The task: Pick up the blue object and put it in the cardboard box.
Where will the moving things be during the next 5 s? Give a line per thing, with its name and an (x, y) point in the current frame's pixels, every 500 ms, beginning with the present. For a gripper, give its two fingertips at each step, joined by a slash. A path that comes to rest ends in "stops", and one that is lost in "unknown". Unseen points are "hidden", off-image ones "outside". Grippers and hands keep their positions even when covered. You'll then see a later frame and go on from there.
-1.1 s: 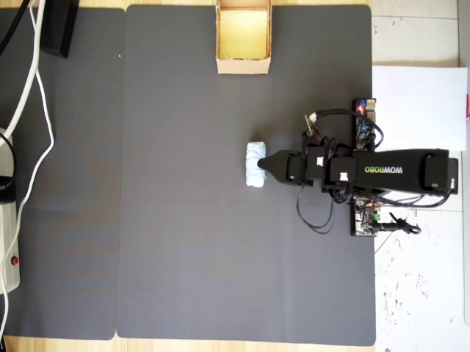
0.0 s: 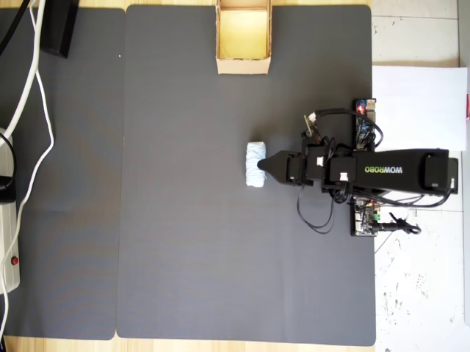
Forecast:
light blue spool of string: (256, 164) (256, 164) (256, 164) (256, 164) (256, 164) (255, 165) (254, 166) (253, 167) (250, 160) (242, 121) (245, 54)
black robot gripper: (258, 164)/(263, 165) (258, 164)/(263, 165) (258, 164)/(263, 165) (257, 166)/(264, 166) (255, 168)/(267, 168) (250, 164)/(264, 165) (247, 166)/(261, 166) (244, 167)/(258, 168) (241, 160)/(254, 161) (234, 117)/(246, 123) (239, 44)/(247, 57)

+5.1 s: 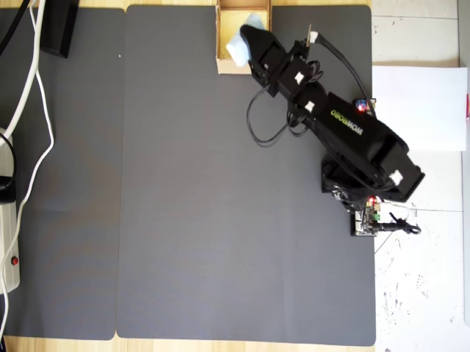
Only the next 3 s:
black robot gripper: (241, 29)/(248, 43) (245, 11)/(251, 40) (246, 36)/(251, 66) (241, 123)/(250, 137) (244, 148)/(253, 156) (251, 158)/(258, 162) (257, 167)/(262, 168)

